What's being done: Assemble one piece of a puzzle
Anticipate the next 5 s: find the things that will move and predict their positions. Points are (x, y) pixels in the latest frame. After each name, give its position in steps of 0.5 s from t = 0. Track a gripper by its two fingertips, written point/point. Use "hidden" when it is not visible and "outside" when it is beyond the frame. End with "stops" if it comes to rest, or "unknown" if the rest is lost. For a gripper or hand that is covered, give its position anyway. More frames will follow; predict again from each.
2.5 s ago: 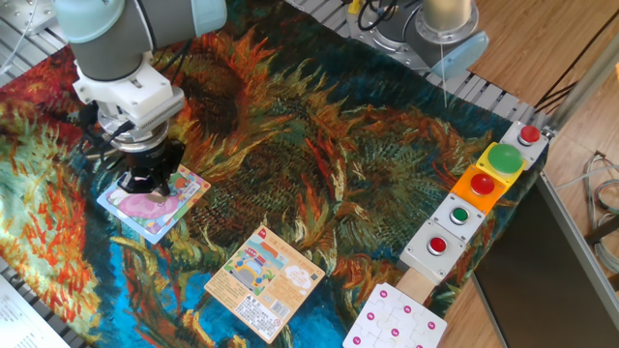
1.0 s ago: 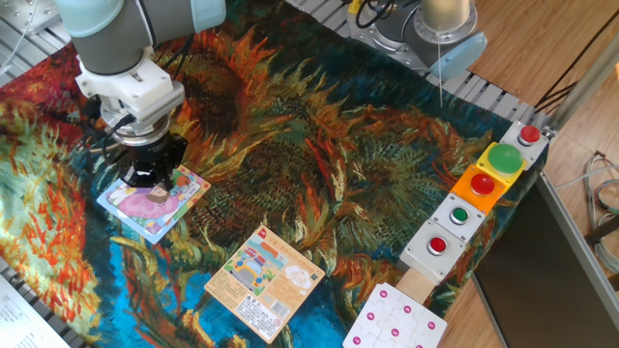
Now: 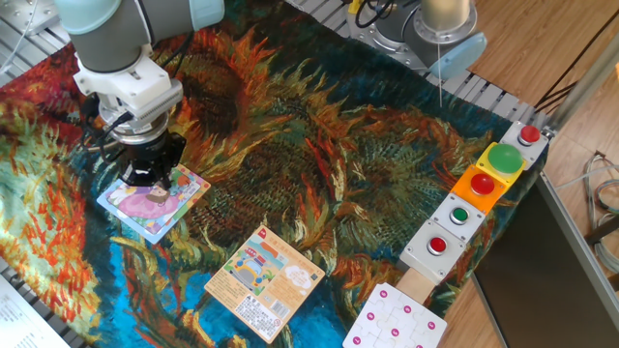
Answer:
gripper: (167, 186)/(166, 186) (166, 186)/(166, 187) (168, 186)/(168, 186) (169, 186)/(169, 186) (166, 185)/(166, 185) (165, 180)/(164, 180) (164, 175)/(163, 175) (162, 174)/(161, 175) (168, 177)/(168, 178) (172, 177)/(172, 177) (174, 176)/(173, 177)

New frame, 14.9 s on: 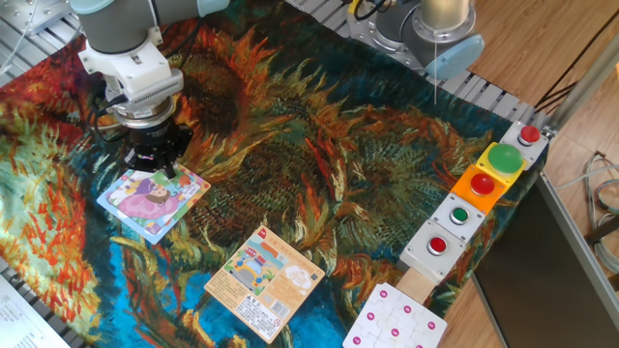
gripper: (171, 175)/(170, 175) (169, 176)/(168, 177) (168, 177)/(168, 177) (168, 177)/(167, 177) (166, 176)/(165, 176) (162, 176)/(161, 176) (160, 178)/(160, 179) (156, 175)/(156, 175) (158, 175)/(157, 175) (172, 178)/(172, 178) (178, 179)/(178, 180)

